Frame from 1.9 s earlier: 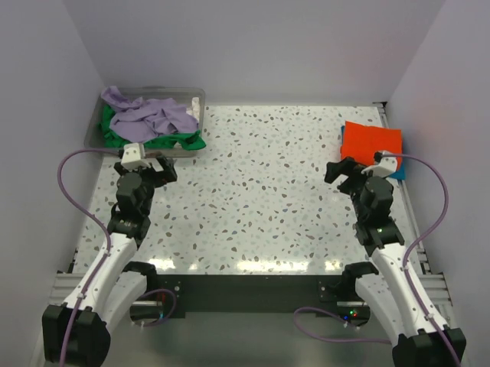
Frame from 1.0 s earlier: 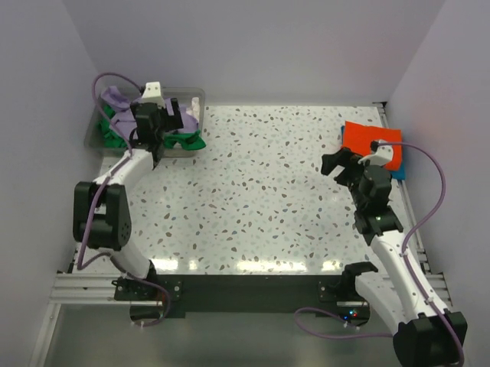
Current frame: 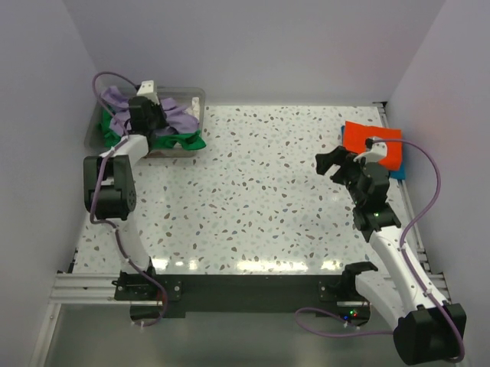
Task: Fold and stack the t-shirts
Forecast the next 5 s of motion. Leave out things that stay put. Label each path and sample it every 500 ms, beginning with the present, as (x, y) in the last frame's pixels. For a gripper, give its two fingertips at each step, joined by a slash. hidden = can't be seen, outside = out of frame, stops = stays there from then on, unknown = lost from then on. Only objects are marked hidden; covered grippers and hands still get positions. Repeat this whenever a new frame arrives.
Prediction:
purple t-shirt: (149, 118) (152, 117) (157, 129) (177, 137) (180, 136) (172, 178) (208, 193) (220, 194) stops
robot's left gripper: (165, 114)/(165, 114) (138, 86)/(138, 86) (125, 86)/(125, 86) (176, 97)/(176, 97) (144, 56)/(144, 56) (126, 41)/(126, 41) (269, 109)/(275, 113) (229, 132)/(248, 141) (172, 184)/(194, 183) (164, 186)/(186, 182) (164, 188)/(186, 183)
robot's right gripper: (317, 155)/(340, 161) (316, 156)/(338, 162) (314, 156)/(337, 163) (315, 156)/(337, 162) (315, 156)/(337, 162) (314, 156)/(336, 162) (316, 156)/(339, 162) (297, 161)/(318, 166) (252, 157)/(266, 156) (257, 164)/(263, 163) (280, 154)/(280, 154)

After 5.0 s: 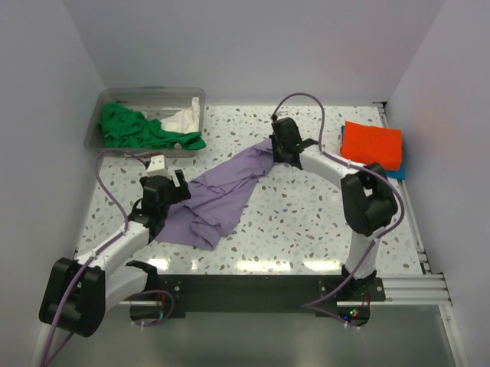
purple t-shirt: (220, 194) (237, 188) (249, 188) (252, 189) (252, 189) (252, 189) (252, 189) (252, 189) (245, 184) (245, 177) (245, 199)
robot's left gripper: (164, 188)/(186, 183) (169, 192)/(190, 189) (168, 191)/(190, 188) (167, 196)/(187, 191) (163, 203)/(175, 199) (168, 201)/(173, 199) (164, 209)/(172, 206) (172, 207)/(172, 207) (167, 178)/(167, 178) (152, 162)/(152, 162) (137, 170)/(137, 170)
robot's right gripper: (280, 154)/(280, 154) (348, 141)/(348, 141) (375, 151)/(376, 151) (371, 152)/(371, 152) (365, 151)/(365, 151) (364, 151)/(364, 151) (361, 151)/(361, 151) (360, 152)/(361, 152) (349, 144)/(349, 144) (355, 130)/(355, 130) (371, 154)/(379, 157)

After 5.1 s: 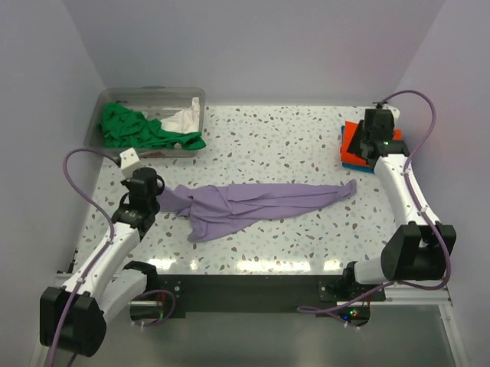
purple t-shirt: (245, 205) (245, 205) (245, 205) (245, 205) (245, 205) (244, 201) (237, 177) (235, 159) (247, 179) (236, 147) (221, 146)
robot's left gripper: (145, 180)/(145, 180) (157, 181)/(157, 181) (164, 180)/(164, 180) (164, 180)/(164, 180) (165, 180)/(165, 180) (159, 172)/(159, 172) (128, 135)/(128, 135) (75, 131)/(75, 131) (138, 107)/(138, 107) (128, 71)/(128, 71) (53, 55)/(53, 55)
robot's right gripper: (354, 148)/(369, 154) (242, 175)/(250, 173) (226, 197)/(232, 194) (227, 201)/(234, 198) (230, 200)/(234, 198) (243, 179)/(243, 179) (306, 121)/(307, 121) (367, 109)/(367, 109) (341, 107)/(341, 107) (359, 96)/(360, 96) (436, 110)/(436, 110)

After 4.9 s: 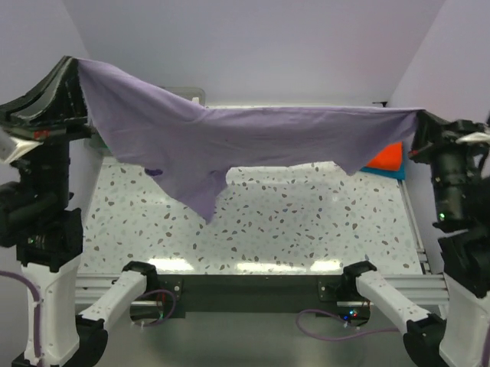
purple t-shirt: (220, 140) (222, 187) (244, 200) (266, 213) (276, 218) (276, 214) (275, 207) (272, 200) (269, 195) (268, 195) (266, 190)
robot's left gripper: (71, 53)/(71, 53) (48, 20)/(48, 20) (201, 81)/(215, 83) (210, 89)/(230, 95) (218, 178)/(235, 184) (215, 189)/(233, 194) (210, 168)/(228, 170) (210, 155)/(229, 158) (212, 168)/(231, 173) (205, 190)/(224, 194) (204, 174)/(223, 176)
robot's right gripper: (422, 107)/(422, 107) (428, 87)/(428, 87) (344, 122)/(355, 123) (329, 121)/(355, 126) (294, 170)/(319, 172) (290, 183)/(313, 186) (283, 167)/(305, 171) (279, 162)/(301, 165) (275, 175)/(298, 174) (278, 193)/(301, 192) (272, 182)/(295, 181)

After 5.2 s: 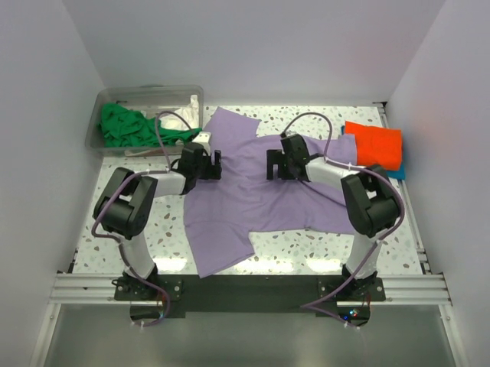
robot's left gripper: (202, 168)/(221, 169) (204, 167)/(223, 170) (201, 181)/(221, 183) (204, 173)/(223, 174) (204, 168)/(223, 169) (180, 201)/(200, 198) (172, 229)/(190, 224) (180, 239)/(188, 237) (177, 244)/(187, 241) (184, 242)/(185, 241) (195, 230)/(195, 230)
robot's right gripper: (268, 176)/(291, 175) (267, 176)/(289, 175) (265, 187)/(287, 185) (261, 184)/(282, 182) (256, 175)/(277, 174) (256, 159)/(279, 157) (271, 159)/(294, 158) (278, 160)/(301, 160) (278, 160)/(300, 161) (281, 160)/(303, 162) (286, 159)/(310, 161)

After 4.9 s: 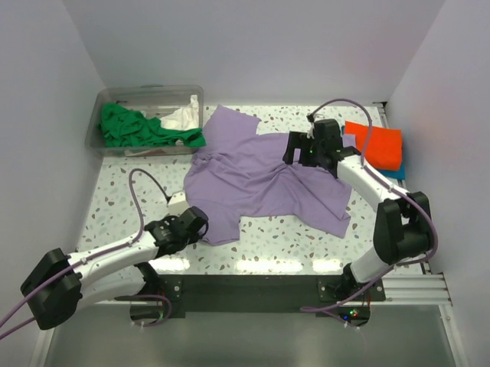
robot's left gripper: (194, 232)/(194, 232) (199, 215)/(199, 215) (194, 210)/(194, 210) stops
robot's right gripper: (284, 158)/(308, 160) (306, 186)/(331, 190) (310, 218)/(335, 224) (304, 203)/(327, 209) (313, 200)/(337, 207) (330, 219)/(345, 227) (333, 233)/(338, 236) (335, 232)/(339, 235) (337, 229)/(342, 233) (336, 232)/(341, 235) (338, 231)/(338, 231)

